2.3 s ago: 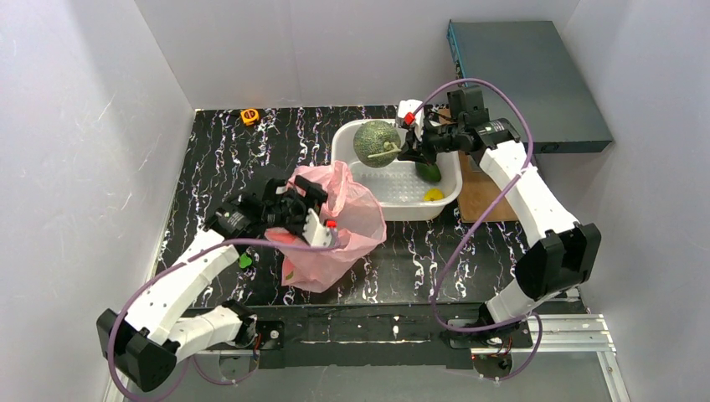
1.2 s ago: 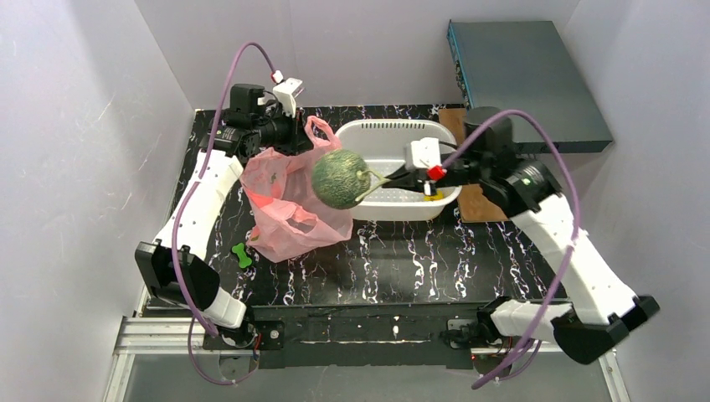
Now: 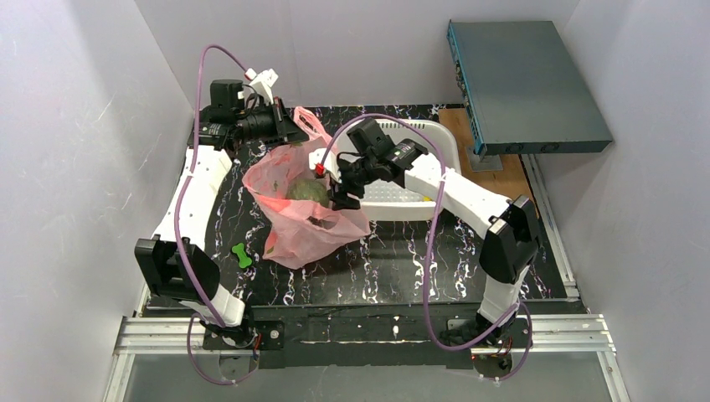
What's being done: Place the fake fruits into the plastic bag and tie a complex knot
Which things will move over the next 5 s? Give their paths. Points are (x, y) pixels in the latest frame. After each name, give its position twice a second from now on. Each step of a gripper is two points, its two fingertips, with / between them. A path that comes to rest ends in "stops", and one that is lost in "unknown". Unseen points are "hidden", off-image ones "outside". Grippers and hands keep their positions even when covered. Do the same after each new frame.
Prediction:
pink plastic bag: (302, 199) (301, 199) (296, 197) (298, 196) (307, 206) (309, 209) stops
green netted melon: (308, 197) (308, 200) (308, 199) (310, 203) (316, 216) stops
dark green avocado: hidden hidden (428, 170) hidden (428, 170) (428, 170) (428, 170) (428, 170) (425, 170) (410, 158) (384, 138)
robot's left gripper: (310, 137)/(310, 137) (308, 143)/(308, 143) (308, 146)/(308, 146) (303, 141)/(303, 141) (295, 150)/(295, 150) stops
robot's right gripper: (332, 209)/(330, 187) (350, 238)/(344, 213) (344, 229)/(344, 229) (346, 218)/(346, 218) (372, 244)/(367, 225) (390, 156)/(403, 136) (408, 156)/(426, 142) (414, 163)/(432, 150) (416, 171)/(434, 159) (408, 173)/(427, 160) (402, 169)/(416, 160)

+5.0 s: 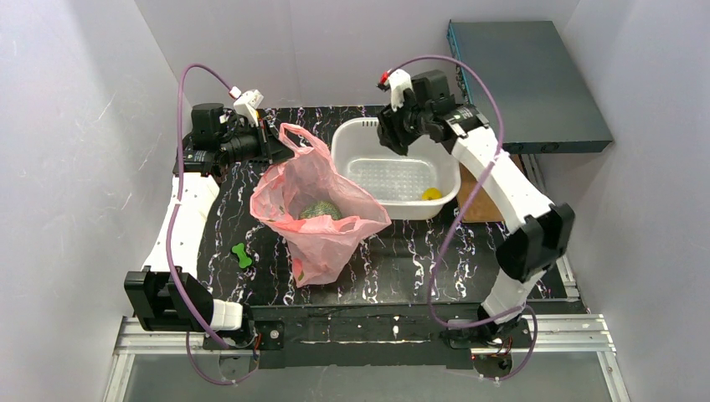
dark green avocado: (389, 135) (315, 168) (309, 197) stops
yellow fruit: (432, 195) (432, 195) hidden hidden (432, 195) (432, 195) (432, 195) (433, 192) (435, 184) (431, 176) (430, 175)
robot's right gripper: (381, 141)/(396, 130) (314, 181)/(319, 163) (310, 209)/(314, 191) (305, 198)/(310, 173) (364, 156)/(376, 123) (413, 183)/(417, 162) (432, 202)/(429, 182) (429, 211)/(422, 192) (420, 194)/(417, 180) (421, 188)/(419, 167) (425, 183)/(422, 160)

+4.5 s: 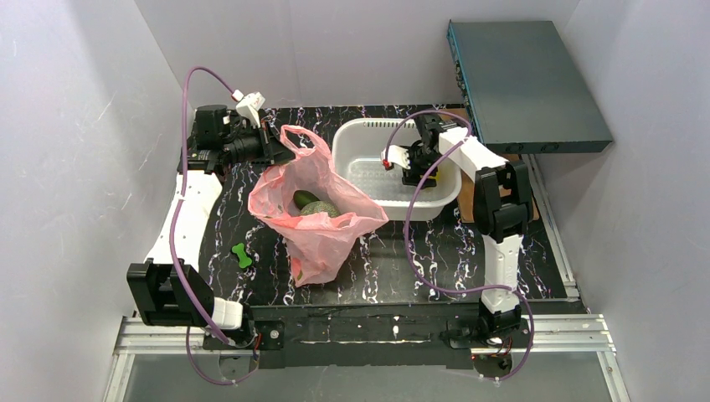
yellow fruit: (430, 175) (430, 175) (430, 176) (430, 179) (430, 177) (429, 180) (420, 187) (396, 168) (332, 178) (319, 208) hidden
robot's right gripper: (420, 188)/(418, 167) (423, 183)/(420, 160) (426, 184)/(423, 162) (411, 164)/(417, 139) (418, 170)/(440, 156) (414, 178)/(437, 167) (408, 183)/(424, 177) (378, 138)/(393, 126) (317, 187)/(321, 168) (308, 213)/(314, 186) (340, 217)/(339, 188)

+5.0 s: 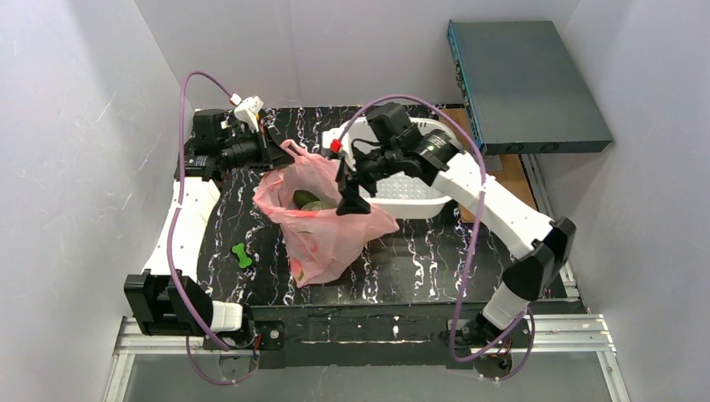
pink plastic bag: (319, 217) (318, 219) (319, 216) (329, 232) (335, 240) (334, 241) (336, 241) (339, 237) stops
green netted melon: (321, 219) (320, 218) hidden (334, 254) stops
dark green avocado: (306, 201) (304, 201) (302, 210) (314, 237) (318, 246) stops
robot's left gripper: (294, 159)/(294, 159) (294, 164)/(294, 164) (287, 159)/(287, 159) (275, 213)/(279, 215) (278, 151)/(292, 169) (336, 178)/(345, 194) (346, 206)/(344, 233) (353, 212)/(353, 212) (343, 189)/(343, 189) stops
robot's right gripper: (335, 214)/(335, 183) (359, 247)/(359, 232) (373, 195)/(373, 195) (388, 205)/(388, 205) (376, 191)/(376, 191) (373, 206)/(373, 206) (374, 206)/(374, 206) (377, 212)/(379, 202) (409, 215)/(423, 180) (380, 210)/(393, 180) (374, 210)/(390, 173)

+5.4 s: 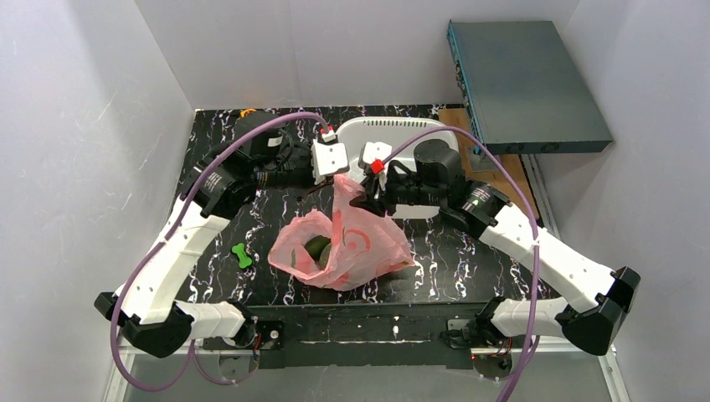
pink plastic bag: (342, 241) (348, 240) (348, 244) (349, 244) (352, 245) (356, 249) (356, 250) (356, 251) (357, 241) (362, 240) (367, 250)
green netted melon: (337, 257) (337, 258) (337, 260) (337, 258) (340, 258) (343, 258) (344, 258) (345, 257) (348, 254) hidden (355, 248)
dark green avocado: (318, 247) (318, 247) (317, 248) (318, 247) (321, 248) (325, 250) (326, 245) (326, 244) (333, 240) hidden (339, 239)
yellow fruit: hidden hidden hidden hidden hidden hidden hidden hidden (346, 240) hidden (374, 237)
robot's left gripper: (342, 180)/(342, 180) (314, 159)/(325, 187) (347, 175)/(349, 191) (352, 187)/(352, 187) (349, 183)/(349, 183) (321, 187)/(319, 220) (341, 209)/(332, 241) (351, 220)/(344, 240) (333, 171)/(333, 171) (293, 228)/(293, 228) (291, 214)/(302, 235)
robot's right gripper: (350, 202)/(352, 192) (367, 201)/(367, 201) (366, 210)/(366, 210) (371, 219)/(375, 192) (342, 197)/(345, 189) (361, 213)/(361, 213) (360, 216)/(360, 216) (360, 217)/(360, 217) (390, 189)/(390, 189) (416, 205)/(416, 205) (406, 228)/(406, 228)

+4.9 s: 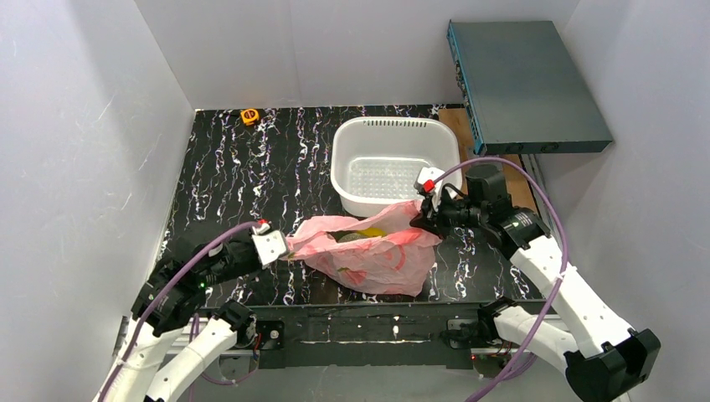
pink plastic bag: (367, 251) (367, 247) (366, 246) (365, 244) (359, 225) (367, 241) (366, 248) (363, 246) (360, 245) stops
robot's left gripper: (290, 247)/(291, 248) (290, 193)/(307, 216) (316, 165)/(329, 189) (322, 196)/(322, 196) (291, 153)/(291, 153) (285, 264)/(285, 264) (286, 258)/(286, 258) (305, 208)/(306, 211) (352, 165)/(362, 196) (387, 176)/(390, 194) (389, 177)/(389, 177)
robot's right gripper: (410, 222)/(410, 222) (405, 225)/(405, 225) (405, 226)/(405, 226) (406, 225)/(406, 225) (431, 167)/(431, 167) (424, 221)/(424, 221) (421, 206)/(421, 206) (395, 193)/(395, 193) (385, 196)/(385, 196) (378, 198)/(378, 198) (378, 215)/(387, 192)

